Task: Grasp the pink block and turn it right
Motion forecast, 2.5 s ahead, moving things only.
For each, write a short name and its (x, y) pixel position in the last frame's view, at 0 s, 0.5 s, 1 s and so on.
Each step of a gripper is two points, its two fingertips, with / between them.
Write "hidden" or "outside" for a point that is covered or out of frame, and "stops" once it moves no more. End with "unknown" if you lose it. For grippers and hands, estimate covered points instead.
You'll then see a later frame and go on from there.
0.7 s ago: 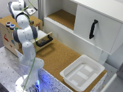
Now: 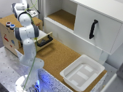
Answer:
gripper: (28, 20)/(23, 23) (28, 21)/(23, 24) (26, 22)/(24, 23) (25, 21)/(23, 22) (27, 18)/(25, 19) (28, 18)/(26, 19)

